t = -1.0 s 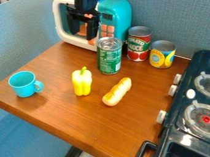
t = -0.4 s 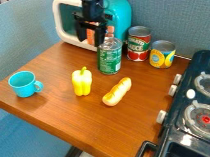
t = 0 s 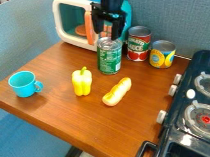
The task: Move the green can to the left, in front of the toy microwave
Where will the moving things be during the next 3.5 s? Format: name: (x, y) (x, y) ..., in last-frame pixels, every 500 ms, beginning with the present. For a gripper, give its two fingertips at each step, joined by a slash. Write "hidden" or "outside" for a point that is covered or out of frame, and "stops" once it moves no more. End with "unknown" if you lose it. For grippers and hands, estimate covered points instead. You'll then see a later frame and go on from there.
green can: (109, 56) (109, 56) (109, 56) (109, 56) (108, 55) (97, 53) (87, 49) (77, 46)
black robot gripper: (98, 33)/(115, 40) (107, 38)/(124, 45) (116, 43)/(134, 50) (123, 49)/(142, 55) (123, 55)/(142, 61) (106, 59)/(124, 66) (89, 52)/(108, 58) (73, 44)/(92, 49)

